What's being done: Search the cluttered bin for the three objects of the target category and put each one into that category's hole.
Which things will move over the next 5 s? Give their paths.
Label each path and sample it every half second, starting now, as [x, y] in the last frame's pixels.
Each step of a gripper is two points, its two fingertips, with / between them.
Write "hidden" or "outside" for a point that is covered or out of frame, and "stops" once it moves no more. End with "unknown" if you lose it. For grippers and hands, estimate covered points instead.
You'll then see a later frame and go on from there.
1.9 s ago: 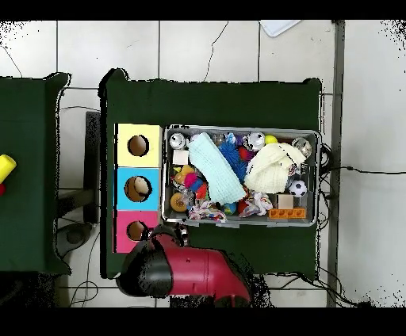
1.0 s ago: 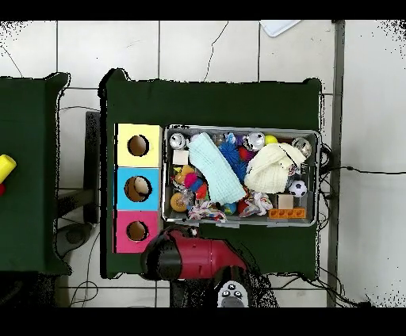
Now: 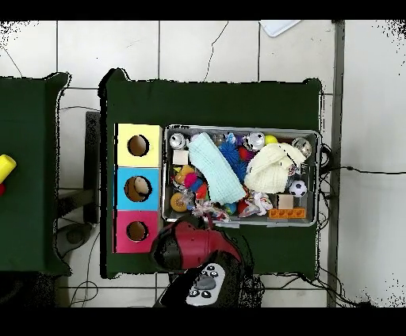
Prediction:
colorful patterned cloth: [210, 212] [214, 212] [218, 211] [219, 209] [215, 211] [206, 213] [191, 215] [180, 211] [177, 203] [177, 198] [178, 187]
light blue cloth: [216, 169] [216, 169] [218, 168] [218, 167] [218, 168] [215, 171] [210, 174] [206, 175] [205, 173] [204, 171] [203, 168]
gripper: [199, 215]/[210, 212] [207, 209]/[218, 207] [209, 198]/[220, 195] [213, 196]/[224, 194] [210, 197]/[221, 197] [208, 202]/[208, 202] [196, 209]/[196, 209] [186, 203]/[186, 203] [181, 194]/[181, 194] [181, 189]/[181, 189] [181, 177]/[181, 177]

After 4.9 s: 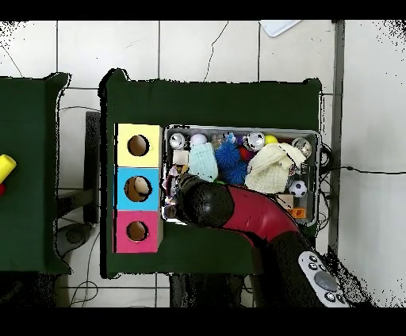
colorful patterned cloth: [178, 188] [179, 175] [183, 167] [181, 158] [153, 152] [134, 148] [141, 141] [151, 137] [156, 134] [154, 129] [146, 131]
light blue cloth: [203, 169] [203, 166] [204, 164] [202, 159] [185, 150] [171, 144] [173, 140] [180, 138] [182, 137] [181, 132] [177, 131]
gripper: [181, 180]/[181, 180] [181, 169]/[181, 169] [189, 160]/[189, 160] [192, 150]/[192, 150] [167, 142]/[167, 142] [140, 145]/[140, 145] [149, 137]/[149, 137] [158, 134]/[158, 134] [164, 132]/[164, 132] [164, 124]/[164, 124] [156, 126]/[156, 126]

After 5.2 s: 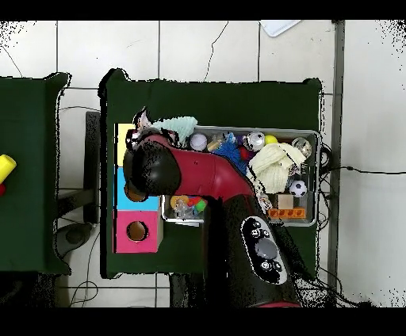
colorful patterned cloth: [142, 132] [138, 130] [140, 127] [138, 128] [133, 140] [133, 141] stops
light blue cloth: [174, 131] [172, 129] [173, 127] [181, 127] [187, 115] stops
gripper: [152, 128]/[152, 128] [149, 126]/[149, 126] [150, 122]/[150, 122] [143, 121]/[158, 121] [143, 122]/[158, 122] [143, 122]/[158, 123] [157, 123]/[172, 125] [183, 133]/[197, 135] [193, 138]/[207, 141] [194, 158]/[207, 157] [205, 168]/[218, 166]

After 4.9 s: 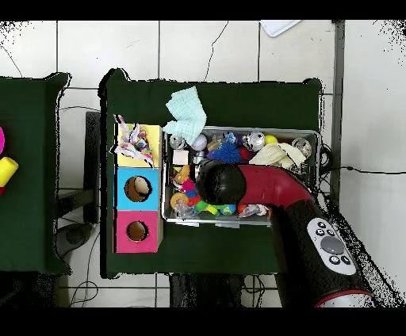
gripper: [201, 167]/[214, 165] [227, 175]/[239, 174] [234, 184]/[246, 183] [224, 190]/[236, 187] [216, 202]/[227, 198] [225, 211]/[236, 207] [241, 212]/[253, 209] [237, 215]/[248, 211] [229, 213]/[239, 208] [229, 213]/[239, 207] [232, 212]/[242, 206]

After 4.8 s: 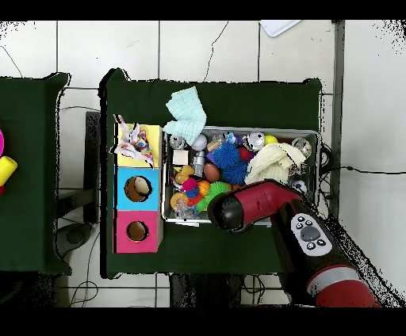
gripper: [231, 212]/[240, 207] [234, 212]/[244, 207] [240, 209]/[250, 204] [244, 205]/[255, 199] [248, 205]/[258, 199] [252, 204]/[262, 199] [257, 202]/[267, 196] [257, 202]/[267, 197] [257, 208]/[267, 203] [255, 211]/[265, 206] [261, 207]/[261, 207]

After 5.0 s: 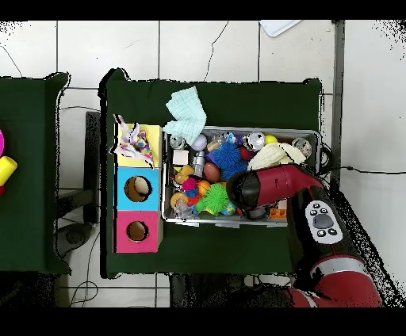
colorful patterned cloth: hidden hidden hidden hidden hidden hidden [231, 191] [220, 191] [203, 182] [175, 165] [156, 157]
gripper: [258, 209]/[263, 207] [262, 205]/[262, 205] [260, 204]/[260, 204] [260, 199]/[260, 199] [257, 189]/[257, 189] [248, 184]/[248, 184] [242, 190]/[242, 190] [230, 192]/[230, 192] [215, 185]/[215, 185] [190, 164]/[190, 164] [171, 159]/[171, 159]

